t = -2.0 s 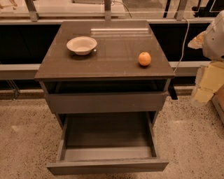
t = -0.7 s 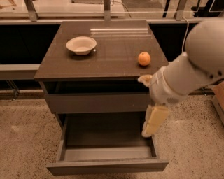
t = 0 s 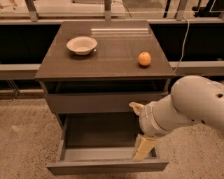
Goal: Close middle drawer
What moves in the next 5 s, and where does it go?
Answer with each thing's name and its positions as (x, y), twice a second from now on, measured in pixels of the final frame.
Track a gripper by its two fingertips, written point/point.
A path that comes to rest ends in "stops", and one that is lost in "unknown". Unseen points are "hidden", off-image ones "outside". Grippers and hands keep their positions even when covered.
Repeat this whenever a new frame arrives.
grey wooden drawer: (108, 142) (108, 142) (108, 142) (108, 142) (108, 142) (108, 142) (108, 142) (108, 138) (108, 129) (108, 128) (108, 124)
robot gripper: (130, 104)/(135, 159) (127, 116)/(132, 169) (125, 131)/(129, 178) (124, 139)/(126, 178) (121, 141)/(121, 178) (118, 144)/(117, 174) (117, 143)/(116, 169) (115, 138)/(115, 163) (114, 134)/(113, 151) (114, 131)/(113, 150) (114, 125)/(113, 145)

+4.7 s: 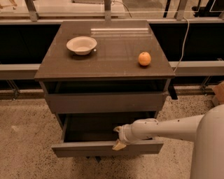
grey wooden drawer: (108, 127) (108, 122) (108, 117) (108, 117) (108, 117) (108, 117) (108, 117) (108, 117) (108, 115) (108, 113) (107, 112)
robot gripper: (114, 130)/(113, 149) (114, 123)/(113, 144) (114, 115)/(112, 138) (114, 123)/(112, 142) (112, 142)/(111, 145) (108, 143)/(108, 146) (103, 147)/(103, 149) (98, 150)/(98, 153) (96, 146)/(96, 148) (95, 141)/(95, 144) (95, 138)/(95, 141)

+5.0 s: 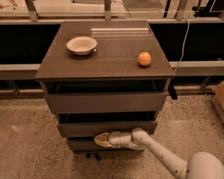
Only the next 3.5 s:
robot gripper: (95, 138)/(95, 141) (95, 138)/(95, 140) (95, 138)/(95, 140) (95, 137)/(95, 139) (95, 135)/(96, 138) (96, 135)/(96, 137) (97, 133)/(97, 135) (98, 132)/(98, 135)

